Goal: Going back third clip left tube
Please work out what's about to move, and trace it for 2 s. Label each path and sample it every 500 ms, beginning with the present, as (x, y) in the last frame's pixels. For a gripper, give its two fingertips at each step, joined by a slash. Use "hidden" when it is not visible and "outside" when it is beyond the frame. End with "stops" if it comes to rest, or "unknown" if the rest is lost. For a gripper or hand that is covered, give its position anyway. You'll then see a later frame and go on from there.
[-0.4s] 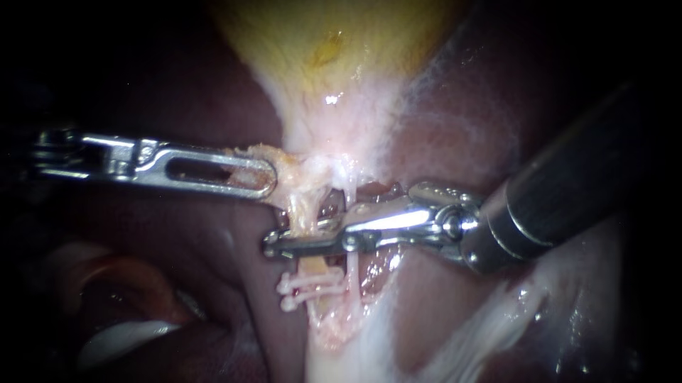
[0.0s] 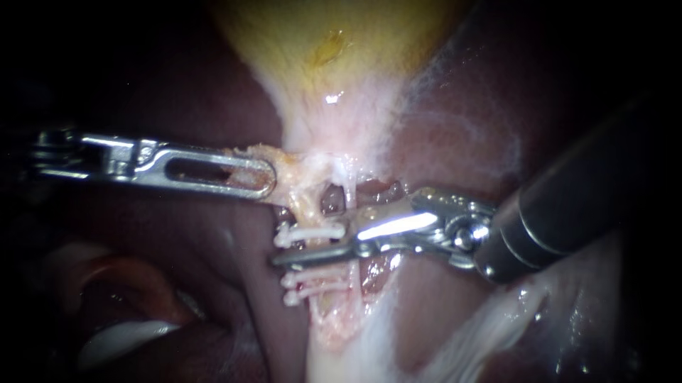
left gripper: (276, 179)/(273, 171) (274, 179)/(271, 171) (274, 180)/(271, 172) (283, 181)/(280, 173) (304, 177)/(299, 170)
right gripper: (280, 215)/(272, 261) (317, 209)/(300, 263) (380, 192)/(380, 253) (412, 193)/(416, 259) (421, 189)/(427, 256)

